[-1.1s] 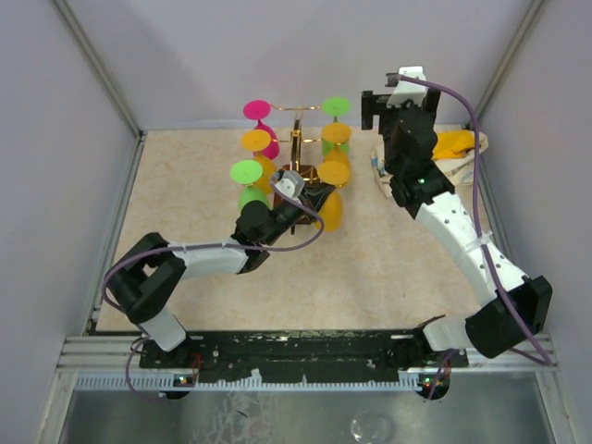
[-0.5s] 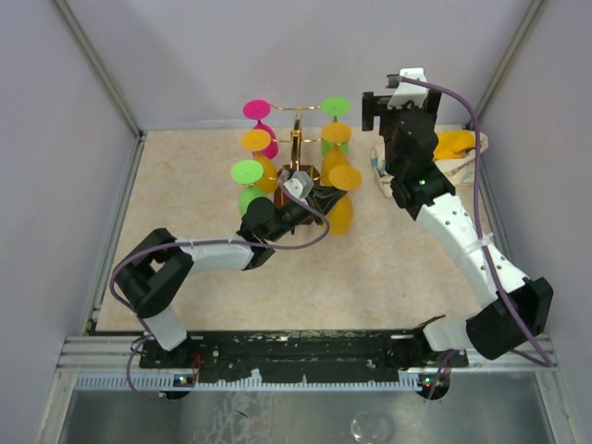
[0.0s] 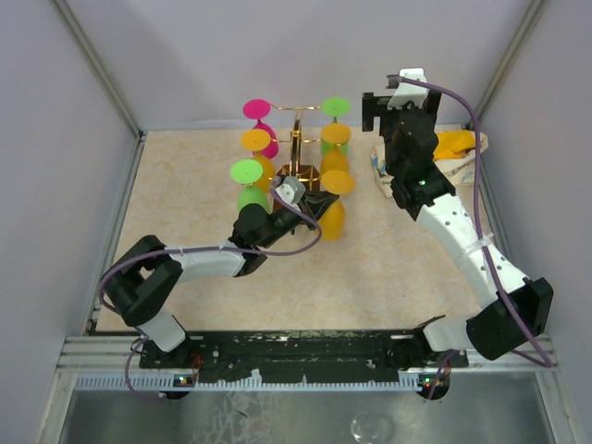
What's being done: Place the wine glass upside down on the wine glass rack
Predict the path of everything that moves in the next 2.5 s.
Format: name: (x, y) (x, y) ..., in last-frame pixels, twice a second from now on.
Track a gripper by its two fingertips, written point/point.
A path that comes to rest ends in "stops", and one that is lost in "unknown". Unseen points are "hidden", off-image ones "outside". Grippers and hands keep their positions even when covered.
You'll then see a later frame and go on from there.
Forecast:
robot's left gripper: (339, 194)/(339, 194) (328, 190)/(337, 200) (315, 196)/(337, 221) (307, 190)/(333, 214) (259, 116)/(293, 134) (202, 109)/(234, 116)
robot's right gripper: (376, 100)/(418, 98) (375, 100)/(417, 99) (377, 101)/(419, 101) (385, 109)/(425, 110) (385, 114)/(423, 115) (390, 124)/(428, 126)

